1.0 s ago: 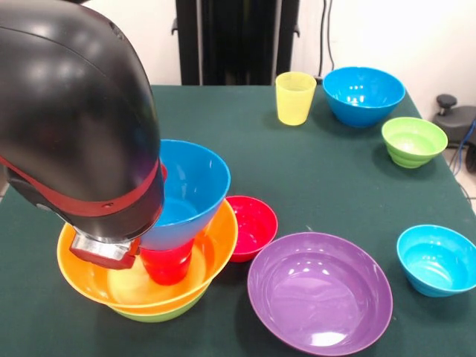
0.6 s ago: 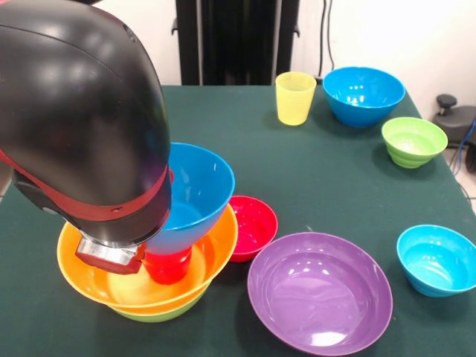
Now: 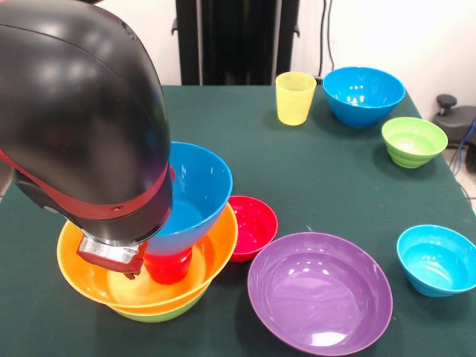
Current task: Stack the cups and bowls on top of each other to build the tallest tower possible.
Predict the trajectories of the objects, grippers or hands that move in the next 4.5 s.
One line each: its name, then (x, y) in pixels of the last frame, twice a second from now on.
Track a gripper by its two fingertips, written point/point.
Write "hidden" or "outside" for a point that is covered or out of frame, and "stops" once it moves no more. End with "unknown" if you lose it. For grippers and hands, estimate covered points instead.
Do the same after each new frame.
gripper: (157, 228)/(144, 263) (147, 226)/(133, 260) (132, 213)/(117, 248) (128, 177)/(113, 211) (105, 149)/(85, 184) (106, 137)/(83, 173) (125, 114)/(105, 153) (153, 17)/(134, 55) outside outside

